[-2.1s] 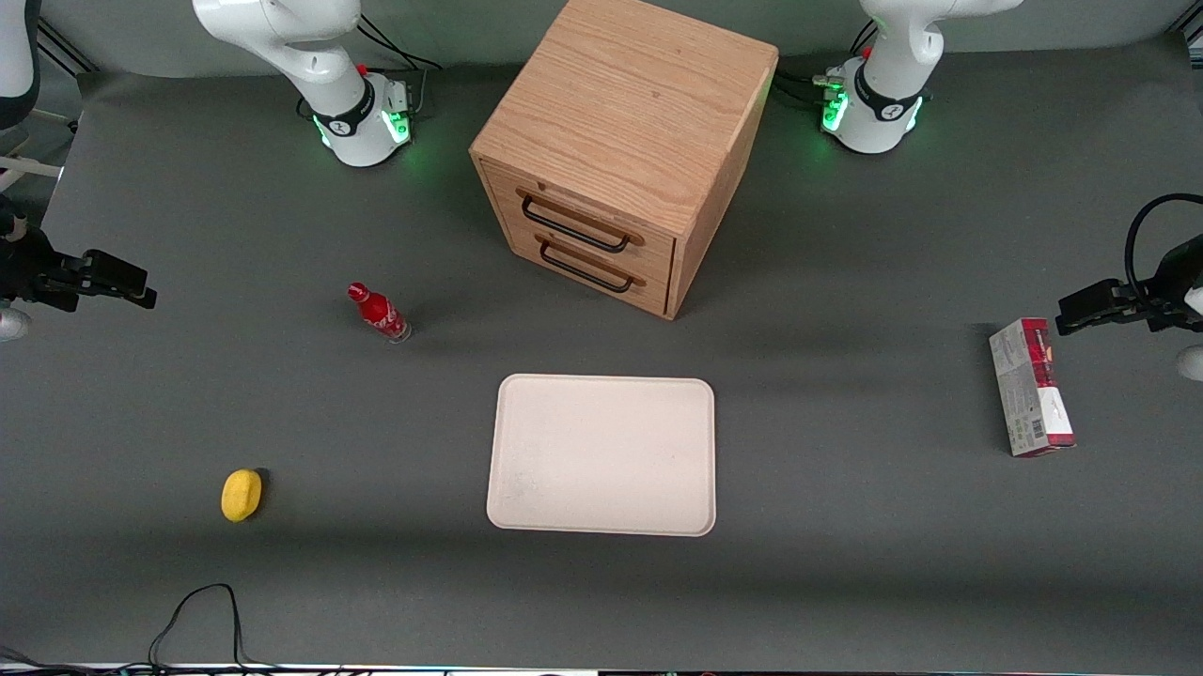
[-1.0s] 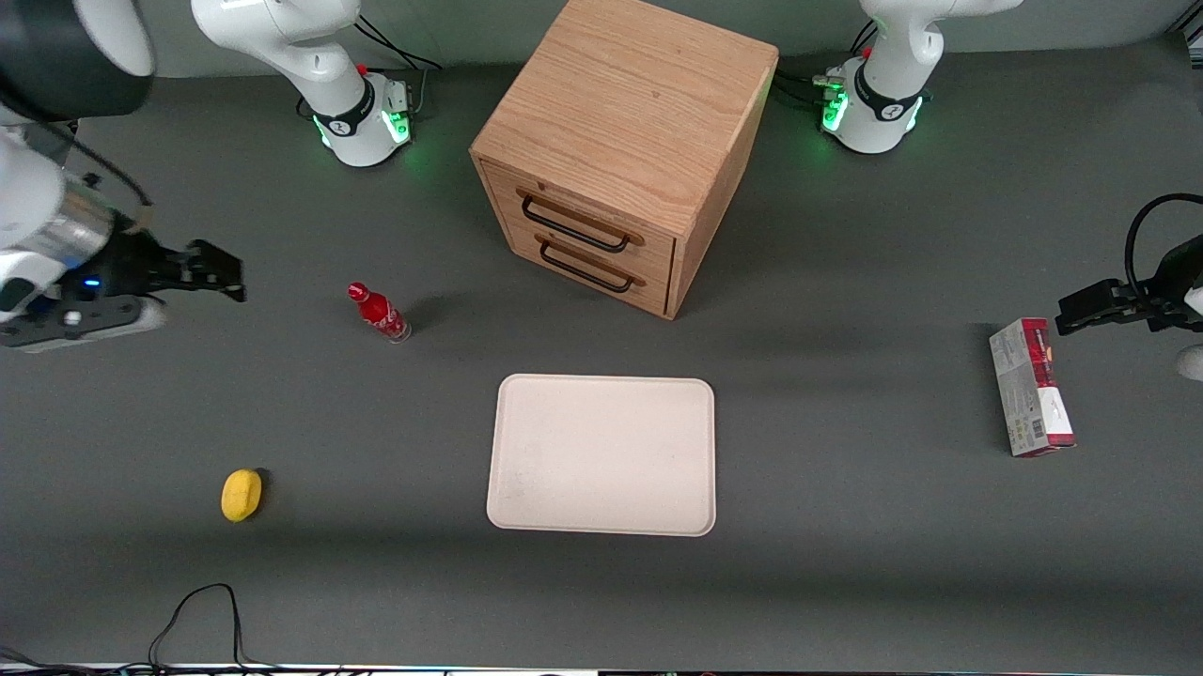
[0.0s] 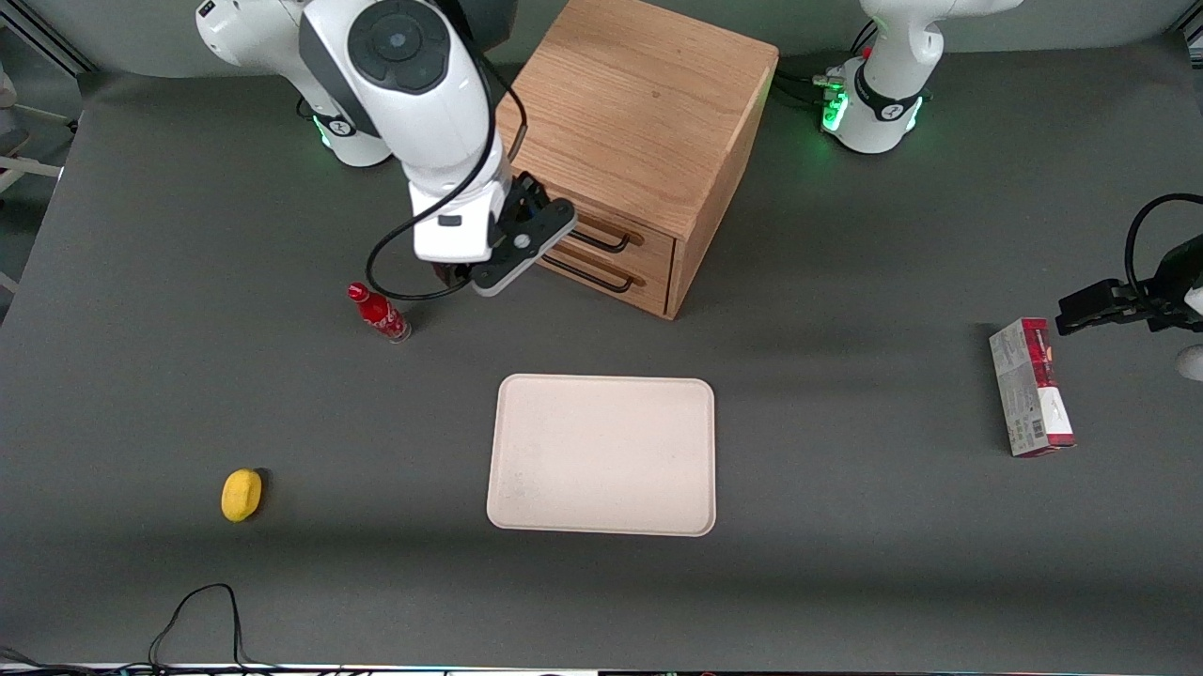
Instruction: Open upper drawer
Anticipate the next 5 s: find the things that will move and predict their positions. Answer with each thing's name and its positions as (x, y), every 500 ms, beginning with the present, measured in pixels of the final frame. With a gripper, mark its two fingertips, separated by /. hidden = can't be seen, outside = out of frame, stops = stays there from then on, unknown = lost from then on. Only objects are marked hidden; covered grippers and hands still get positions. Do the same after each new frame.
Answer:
wooden upper drawer with black handle: (618, 152) (618, 152) (618, 152) (618, 152) (618, 152) (618, 152) (618, 152) (618, 152) (607, 174) (592, 200) (578, 224)
gripper: (476, 282)/(529, 238) (519, 264)/(557, 210) (540, 249)/(569, 190) (541, 249)/(568, 190) (545, 267)/(571, 212) (544, 275)/(569, 221) (546, 283)/(571, 231) (545, 285)/(570, 234) (533, 315)/(562, 265) (523, 346)/(555, 296) (503, 372)/(534, 321)

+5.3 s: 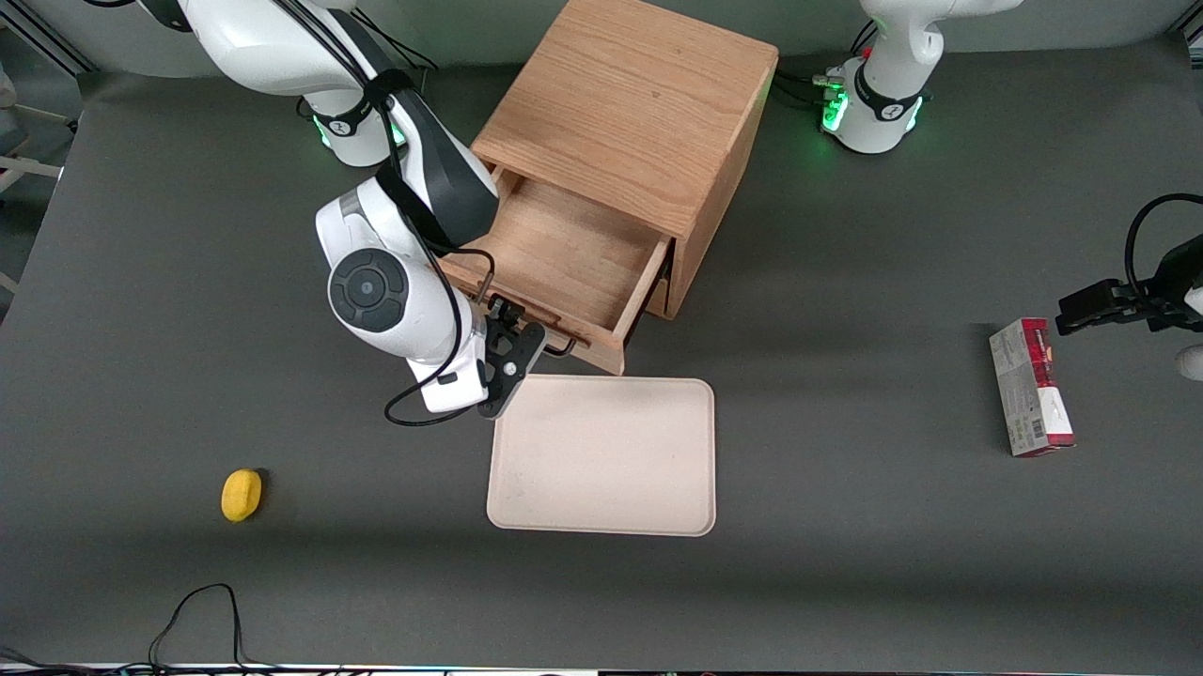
wooden upper drawer with black handle: (568, 240) (562, 250) (551, 268) (542, 282) stops
gripper: (483, 385)/(516, 333) (480, 398)/(513, 346) (465, 416)/(501, 364) (445, 435)/(483, 384) (436, 440)/(475, 391) (409, 448)/(452, 394) (285, 432)/(347, 379) (152, 410)/(230, 370) (106, 352)/(182, 338) (81, 336)/(154, 327) (84, 334)/(157, 326)

